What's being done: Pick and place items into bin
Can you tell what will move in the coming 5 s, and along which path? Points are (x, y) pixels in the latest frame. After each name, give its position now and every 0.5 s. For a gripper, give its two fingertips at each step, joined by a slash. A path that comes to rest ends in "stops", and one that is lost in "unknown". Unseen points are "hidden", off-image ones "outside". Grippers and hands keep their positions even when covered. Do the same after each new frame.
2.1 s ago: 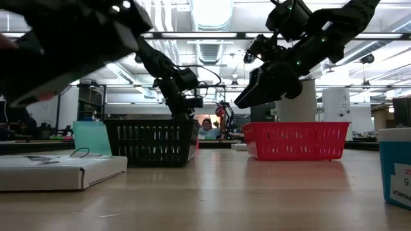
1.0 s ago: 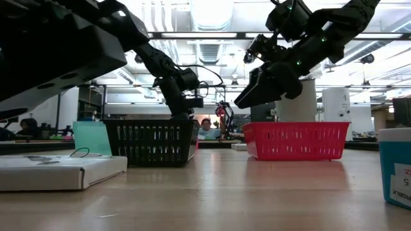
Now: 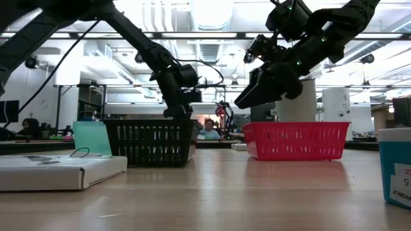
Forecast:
small pink cup: (192, 139) (198, 128) (205, 113) (213, 109) (220, 104) (225, 102) stops
robot's left gripper: (190, 135)/(189, 136) (199, 125)/(197, 124) (205, 109)/(203, 108) (217, 100)/(214, 99) (221, 98)/(218, 98) (226, 95)/(222, 95) (226, 95)/(223, 95) (226, 96)/(223, 96) (213, 85)/(210, 82) (178, 72)/(177, 69) (144, 68)/(145, 64)
robot's right gripper: (237, 107)/(235, 105) (237, 108)/(235, 104) (235, 104)/(240, 101) (226, 104)/(233, 105) (220, 104)/(227, 105) stops

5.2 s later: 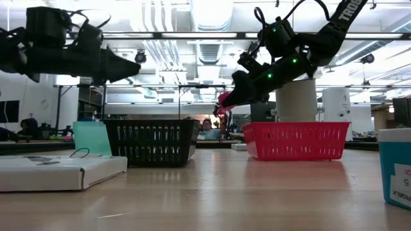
small pink cup: (226, 101) (229, 91) (232, 81) (238, 74) (257, 83) (276, 93) (292, 104) (299, 108) (306, 113) hidden hidden
robot's left gripper: (139, 71)/(140, 67) (141, 65)/(142, 62) (143, 75)/(145, 71) (147, 86)/(149, 82) (151, 80)/(152, 75) stops
robot's right gripper: (222, 104)/(226, 105) (220, 93)/(224, 94) (220, 90)/(223, 94) (235, 69)/(237, 76) (251, 76)/(254, 83) (274, 95)/(277, 102) (290, 106)/(295, 113) (299, 125)/(305, 131) (305, 116)/(311, 120) (308, 134)/(314, 134) (298, 129)/(304, 129)

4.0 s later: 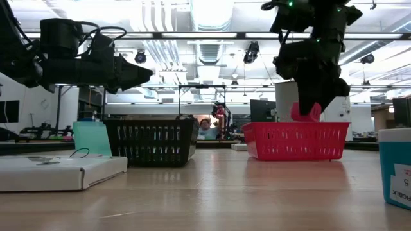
robot's right gripper: (305, 116)/(311, 120) (308, 134)/(314, 134) (298, 129)/(304, 129) (290, 119)/(297, 121) (280, 93)/(281, 99) (318, 75)/(303, 85) outside outside outside outside outside

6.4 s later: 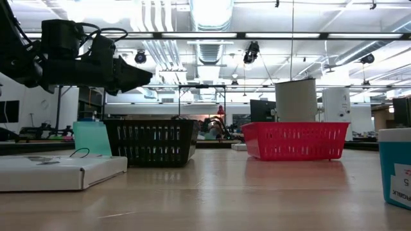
bundled white USB cable: hidden hidden hidden hidden hidden (331, 72) (296, 66) (262, 60) (254, 56) (250, 55) (246, 50)
robot's left gripper: (151, 81)/(152, 76) (151, 81)/(152, 76) (151, 81)/(152, 76) (151, 81)/(152, 76) (151, 81)/(152, 76) (151, 81)/(152, 76) (151, 81)/(152, 76) (145, 57)/(130, 57) (155, 59)/(137, 60) (204, 63)/(191, 64) (206, 49)/(193, 49)
robot's right gripper: outside outside outside outside (380, 78)/(379, 78) (350, 41)/(350, 41) (287, 49)/(287, 49) (253, 43)/(252, 43) (249, 39)/(249, 39) (246, 35)/(246, 35) (243, 35)/(243, 35)

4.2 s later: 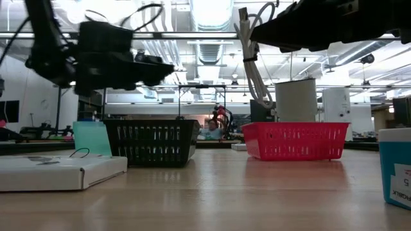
bundled white USB cable: (253, 54) (248, 55) (245, 49) (242, 41) (238, 30) (236, 26) (236, 28) (234, 28) (232, 29) (230, 29) (233, 34)
robot's left gripper: (175, 69)/(159, 70) (204, 56)/(191, 56) (208, 46)/(194, 46) (210, 39)/(196, 41) (220, 44)/(206, 45) (248, 44)/(238, 44) (253, 47)/(243, 47) (250, 49)/(246, 50) (246, 49)/(246, 49) (242, 48)/(241, 48) (242, 53)/(241, 53)
robot's right gripper: (249, 37)/(249, 37) (244, 40)/(244, 40) (243, 35)/(243, 35) (241, 26)/(241, 27) (237, 14)/(237, 14) (236, 11)/(236, 12) (236, 12)/(236, 12) (236, 12)/(236, 12) (236, 14)/(236, 15) (239, 42)/(241, 43) (253, 87)/(253, 84)

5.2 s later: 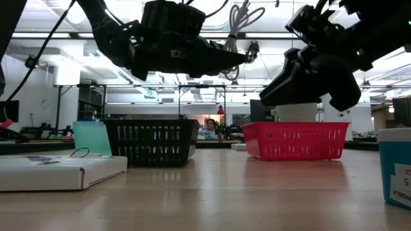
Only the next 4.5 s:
bundled white USB cable: (236, 39) (226, 44) (207, 54) (170, 78) (143, 100) (126, 118) hidden hidden hidden hidden
robot's left gripper: (244, 57)/(244, 57) (245, 71)/(245, 71) (213, 63)/(213, 63) (176, 91)/(176, 91) (140, 114)/(141, 114) (126, 121)/(127, 121) (117, 139)/(118, 139) (117, 140)/(117, 141) (119, 143)/(120, 144) (120, 138)/(131, 139)
robot's right gripper: (261, 103)/(260, 99) (271, 114)/(266, 110) (269, 109)/(264, 104) (266, 101)/(262, 97) stops

